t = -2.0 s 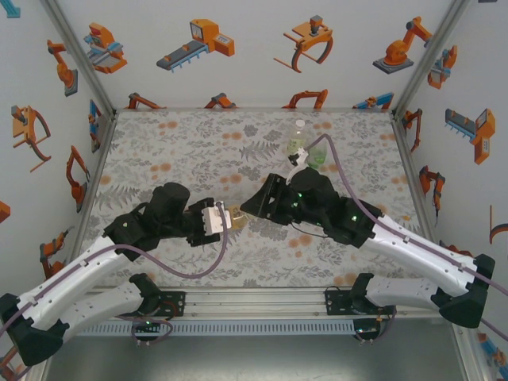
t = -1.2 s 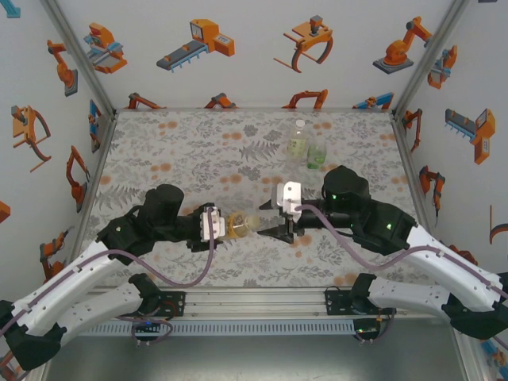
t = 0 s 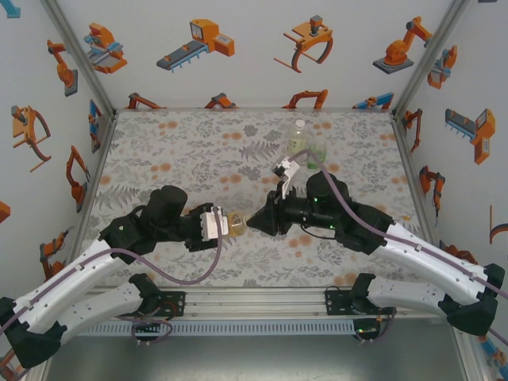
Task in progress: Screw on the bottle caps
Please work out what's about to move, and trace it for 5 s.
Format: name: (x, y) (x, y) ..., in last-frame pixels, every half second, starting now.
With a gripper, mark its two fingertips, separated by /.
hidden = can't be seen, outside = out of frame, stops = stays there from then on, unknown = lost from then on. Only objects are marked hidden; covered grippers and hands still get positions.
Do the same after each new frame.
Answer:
robot's left gripper: (225, 220)/(227, 238) (225, 216)/(227, 234) (231, 220)/(232, 239) (232, 225)/(232, 244) (232, 225)/(232, 244) (229, 220)/(230, 239) (228, 210)/(231, 228) (232, 213)/(234, 231) (234, 223)/(234, 242) stops
robot's right gripper: (248, 206)/(254, 201) (257, 197)/(263, 200) (258, 208)/(267, 192) (253, 235)/(250, 214) (252, 235)/(250, 219) (247, 214)/(251, 204) (258, 192)/(265, 195) (258, 190)/(268, 186) (253, 227)/(253, 205) (253, 237)/(250, 220) (249, 230)/(249, 217)

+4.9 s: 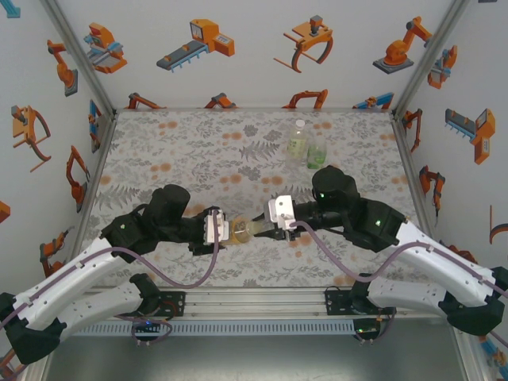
yellow-labelled bottle: (237, 231) (236, 221) (236, 219) (237, 228) (237, 235) (237, 236) (237, 230) (239, 220) (242, 222) (240, 232) (240, 235)
pale yellow bottle cap: (256, 228) (255, 217) (255, 215) (255, 224) (255, 231) (254, 233) (255, 226) (258, 216) (260, 218) (259, 229) (258, 232)
robot's left gripper: (233, 226)/(232, 245) (228, 216)/(230, 235) (229, 213)/(231, 231) (235, 222)/(235, 241) (236, 230)/(234, 249) (236, 232)/(234, 251) (234, 225)/(234, 244) (233, 216)/(234, 234) (236, 219)/(236, 237) (238, 228)/(237, 247) (238, 231)/(236, 250)
robot's right gripper: (250, 233)/(249, 220) (254, 200)/(261, 198) (260, 194)/(266, 197) (262, 201)/(270, 187) (256, 238)/(253, 219) (253, 240)/(250, 226) (251, 220)/(254, 209) (263, 197)/(269, 201) (267, 190)/(278, 189) (259, 228)/(261, 205) (256, 239)/(253, 220)

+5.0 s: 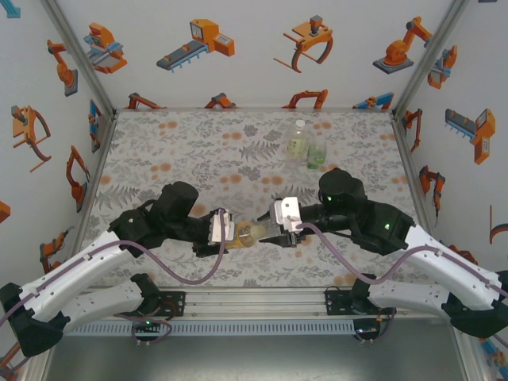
yellow-labelled bottle: (240, 235) (240, 235) (240, 230) (241, 219) (241, 223) (242, 233) (241, 234) (240, 233) (238, 226) (239, 219) (241, 226)
pale yellow bottle cap: (258, 232) (257, 231) (257, 226) (260, 215) (260, 218) (260, 229) (258, 230) (257, 229) (257, 221) (258, 214) (259, 222)
robot's left gripper: (238, 231)/(236, 250) (238, 231)/(236, 250) (236, 228)/(235, 247) (234, 215)/(236, 233) (236, 217)/(237, 236) (239, 231)/(237, 249) (238, 233)/(236, 252) (237, 234)/(235, 253) (232, 222)/(233, 240) (232, 213)/(234, 231) (239, 224)/(238, 243)
robot's right gripper: (256, 239)/(253, 219) (254, 237)/(252, 223) (251, 222)/(254, 211) (264, 196)/(271, 199) (262, 194)/(275, 189) (259, 237)/(258, 214) (256, 244)/(253, 225) (251, 238)/(250, 225) (253, 204)/(260, 202) (260, 194)/(268, 196) (256, 218)/(262, 200)

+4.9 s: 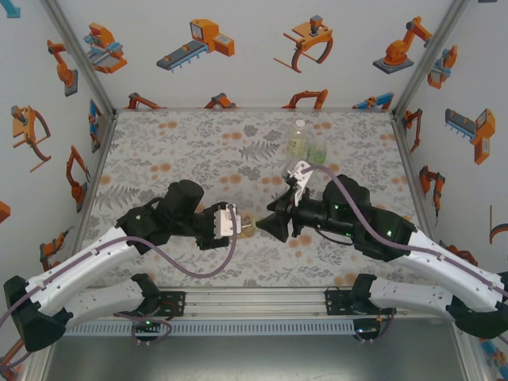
yellow-labelled bottle: (241, 225) (241, 233) (240, 228) (239, 223) (238, 219) (239, 217) (240, 215) (259, 191) (271, 166) (271, 157) (269, 154)
pale yellow bottle cap: (260, 220) (259, 229) (258, 224) (258, 218) (257, 214) (258, 212) (259, 209) (277, 179) (279, 148) (275, 137) (271, 134)
robot's left gripper: (238, 222)/(238, 240) (240, 231)/(238, 249) (240, 232)/(238, 250) (235, 223)/(235, 241) (232, 214)/(234, 232) (233, 213)/(235, 231) (232, 206)/(236, 235) (224, 200)/(233, 232) (210, 203)/(224, 233) (201, 204)/(217, 234) (198, 205)/(215, 235)
robot's right gripper: (256, 209)/(265, 195) (253, 232)/(254, 213) (253, 232)/(253, 218) (252, 210)/(258, 202) (261, 195)/(268, 198) (261, 195)/(268, 199) (263, 193)/(270, 197) (280, 165)/(289, 168) (273, 136)/(282, 135) (268, 123)/(276, 121) (264, 127)/(279, 124)

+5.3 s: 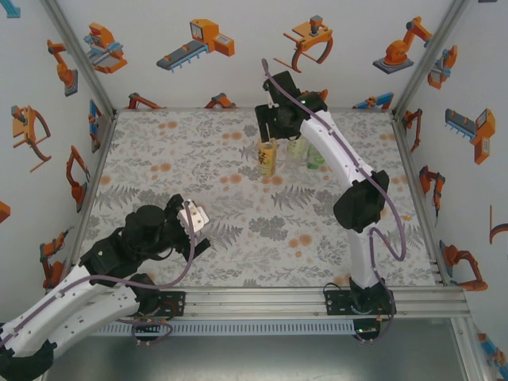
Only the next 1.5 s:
robot's left gripper: (198, 205)/(215, 234) (191, 193)/(214, 213) (162, 190)/(189, 197) (156, 184)/(183, 187)
robot's right gripper: (263, 126)/(280, 123) (294, 136)/(322, 131) (342, 181)/(370, 183) (346, 181)/(373, 186)

